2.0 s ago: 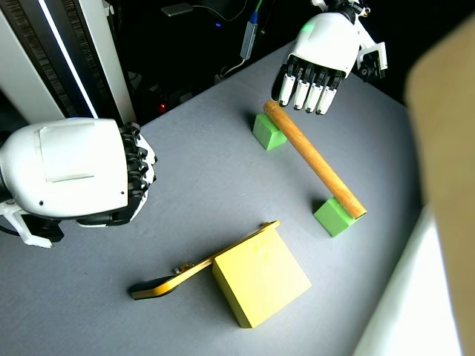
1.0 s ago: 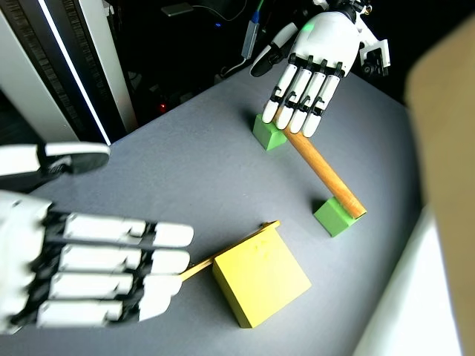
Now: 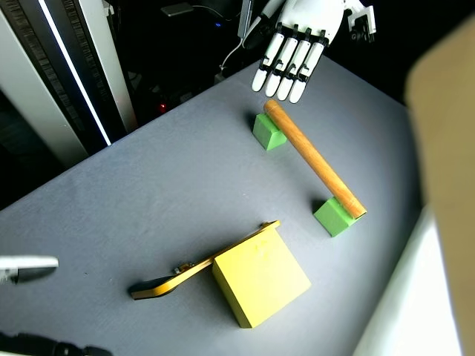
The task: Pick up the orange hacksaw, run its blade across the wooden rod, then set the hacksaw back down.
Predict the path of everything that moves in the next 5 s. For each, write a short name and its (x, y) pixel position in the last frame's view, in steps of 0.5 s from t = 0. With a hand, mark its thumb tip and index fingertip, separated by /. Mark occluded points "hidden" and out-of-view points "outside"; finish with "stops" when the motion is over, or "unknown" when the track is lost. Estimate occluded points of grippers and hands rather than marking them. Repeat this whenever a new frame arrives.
orange hacksaw: (199, 264) (199, 264) (199, 264) (199, 264) (199, 264) (199, 264) (199, 264) (199, 264) (196, 261) (184, 248) (182, 245)
left robot hand: (59, 263)/(113, 355) (71, 268)/(127, 348) (89, 275)/(156, 346) (115, 260)/(185, 322) (129, 265)/(195, 322) (149, 260)/(213, 316) (157, 255)/(220, 309) (166, 247)/(229, 300) (169, 249)/(225, 291) (166, 256)/(193, 263) (163, 258)/(184, 251)
right robot hand: (246, 46)/(255, 90) (246, 54)/(262, 102) (258, 67)/(285, 114) (257, 64)/(285, 112) (246, 51)/(258, 101) (249, 59)/(262, 108) stops

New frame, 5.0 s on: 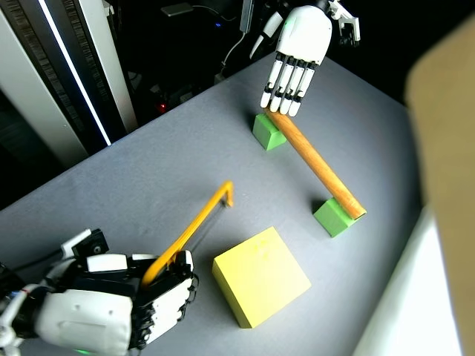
orange hacksaw: (182, 245) (189, 225) (194, 231) (225, 188) (244, 168) (253, 161) (262, 154) (267, 150) (266, 149) (269, 174) (280, 168)
left robot hand: (163, 258)/(184, 251) (172, 227)/(192, 222) (162, 224)/(186, 223) (176, 176)/(201, 175) (206, 163)/(227, 160) (217, 159)/(239, 155) (229, 155)/(251, 150) (237, 153)/(258, 149) (238, 157)/(257, 152) (237, 178)/(255, 176) (248, 168)/(264, 166)

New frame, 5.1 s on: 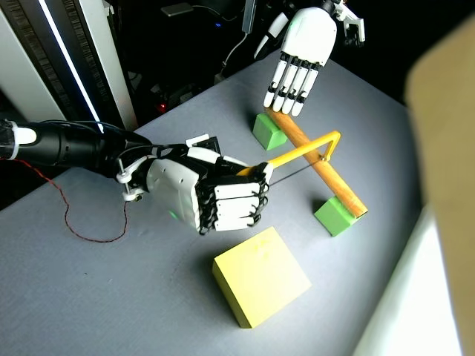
orange hacksaw: (282, 166) (286, 156) (308, 145) (320, 130) (309, 138) (289, 154) (287, 153) (236, 159) (203, 170) (194, 190) (194, 208)
left robot hand: (250, 166)/(266, 164) (256, 160)/(271, 156) (281, 148)/(296, 144) (295, 133)/(310, 127) (284, 143)/(298, 137) (260, 163)/(275, 158) (254, 150)/(273, 143) (203, 154)/(218, 151) (179, 173)/(187, 172) (165, 187)/(180, 203) (156, 175)/(172, 236)

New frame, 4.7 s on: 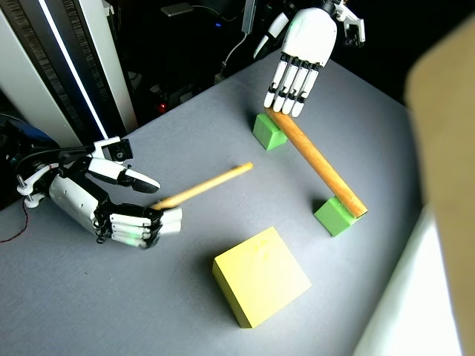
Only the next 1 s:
orange hacksaw: (192, 195) (196, 216) (196, 216)
left robot hand: (160, 187)/(181, 214) (154, 168)/(166, 251) (156, 123)/(212, 162)

